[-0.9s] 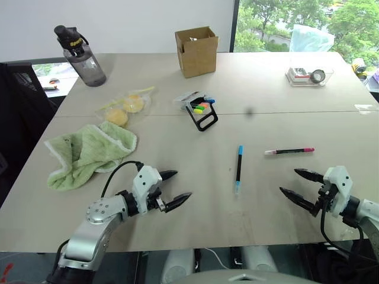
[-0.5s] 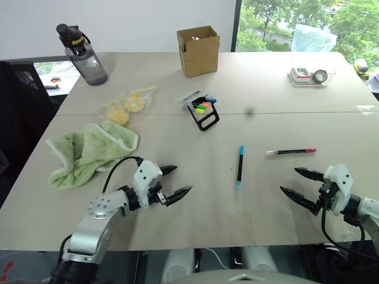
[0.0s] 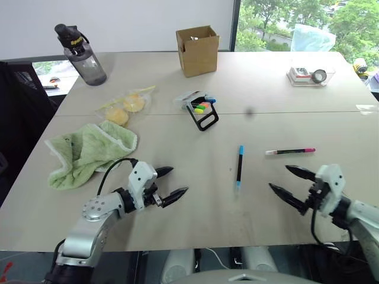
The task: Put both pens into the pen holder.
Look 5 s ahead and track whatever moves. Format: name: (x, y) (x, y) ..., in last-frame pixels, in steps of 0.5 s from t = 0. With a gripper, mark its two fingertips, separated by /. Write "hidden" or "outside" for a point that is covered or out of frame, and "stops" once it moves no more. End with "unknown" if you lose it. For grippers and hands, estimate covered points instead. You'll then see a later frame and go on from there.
black pen with pink ends: (290, 151) (295, 153) (291, 152) (292, 154) (282, 150) (234, 135) (219, 132) (215, 124) (218, 109) (220, 95) (215, 101)
left gripper: (174, 168)/(188, 188) (171, 150)/(182, 175) (185, 144)/(190, 175) (187, 151)/(190, 187) (192, 139)/(197, 168) (212, 105)/(221, 108) (224, 111)/(227, 114) (223, 108)/(225, 111) (231, 97)/(233, 101) (236, 86)/(238, 92) (231, 95)/(232, 101)
right gripper: (285, 166)/(269, 183) (263, 155)/(245, 172) (302, 134)/(289, 153) (300, 144)/(293, 159) (288, 152)/(286, 156) (239, 142)/(236, 146) (224, 142)/(222, 146) (237, 136)/(227, 154) (276, 131)/(262, 148) (307, 126)/(289, 143) (309, 125)/(290, 142)

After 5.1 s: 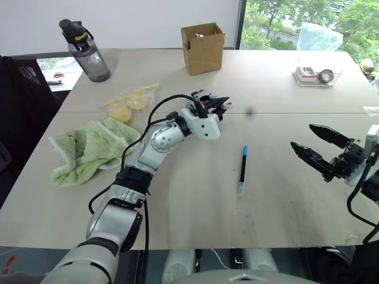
black pen with pink ends: (214, 102) (206, 104) (200, 104) (198, 104) (196, 104) (195, 104) (196, 104) hidden (195, 104) hidden hidden
black pen with blue ends: (243, 170) (243, 170) (243, 170) (241, 170) (240, 170) (240, 156) (238, 141) (219, 126) (215, 110) (216, 95) (217, 100)
left gripper: (229, 97)/(231, 104) (220, 93)/(223, 108) (209, 87)/(219, 114) (194, 115)/(203, 142) (180, 142)/(186, 169) (187, 136)/(196, 160) (198, 125)/(209, 145) (220, 103)/(224, 104) (222, 90)/(225, 93) (231, 82)/(234, 88) (236, 89)/(240, 102)
right gripper: (309, 125)/(290, 142) (309, 125)/(290, 143) (299, 132)/(280, 149) (273, 147)/(254, 162) (248, 161)/(229, 173) (243, 151)/(231, 159) (238, 139)/(235, 142) (218, 124)/(215, 128) (248, 128)/(239, 137) (289, 129)/(273, 141) (296, 128)/(280, 140)

